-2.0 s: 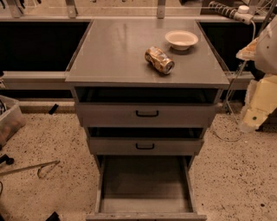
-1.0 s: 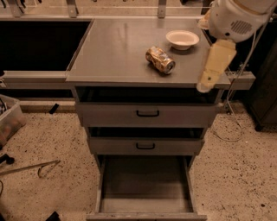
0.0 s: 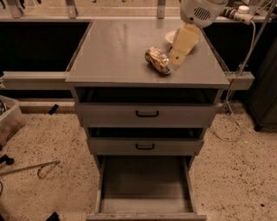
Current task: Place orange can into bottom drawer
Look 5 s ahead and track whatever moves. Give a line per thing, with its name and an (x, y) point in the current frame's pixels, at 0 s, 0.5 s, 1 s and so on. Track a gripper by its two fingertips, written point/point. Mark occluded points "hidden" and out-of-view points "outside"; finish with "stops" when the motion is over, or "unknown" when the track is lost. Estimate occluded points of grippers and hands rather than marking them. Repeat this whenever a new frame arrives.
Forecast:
orange can: (160, 60) (160, 60) (160, 60) (160, 60) (160, 60) (159, 60) (159, 60) (158, 59) (165, 57) (173, 62) (176, 81)
robot gripper: (173, 67)/(170, 54) (159, 65)/(159, 53) (151, 66)/(153, 53) (147, 67)/(150, 54) (145, 67)/(150, 54) (144, 67)/(150, 54) (144, 69)/(150, 56) (145, 68)/(150, 57) (153, 65)/(157, 54) (161, 68)/(165, 58) (164, 88)/(168, 76)

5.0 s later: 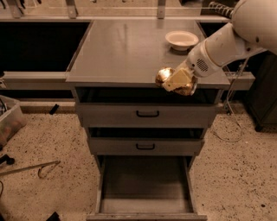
orange can: (176, 81) (174, 78) (175, 92) (176, 115) (175, 128) (171, 136) (163, 158) (153, 179) (150, 186) (148, 183) (146, 175)
robot gripper: (164, 88)/(168, 76) (163, 85)/(166, 73) (163, 99)/(167, 88) (166, 121)/(169, 110) (165, 134)/(168, 123) (162, 141)/(164, 130) (154, 162)/(157, 152) (145, 184)/(147, 174) (141, 191)/(144, 180) (140, 188)/(143, 178) (138, 180)/(141, 170)

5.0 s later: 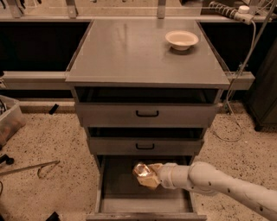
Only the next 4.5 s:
orange can: (146, 175) (145, 168) (144, 169) (145, 173) (145, 175) (146, 184) (147, 192) stops
robot gripper: (138, 180)/(141, 170) (138, 173)/(140, 164) (137, 173)/(140, 164) (138, 177)/(140, 169) (138, 179)/(141, 170) (139, 187)/(141, 179) (140, 195)/(142, 187) (140, 197)/(142, 189) stops

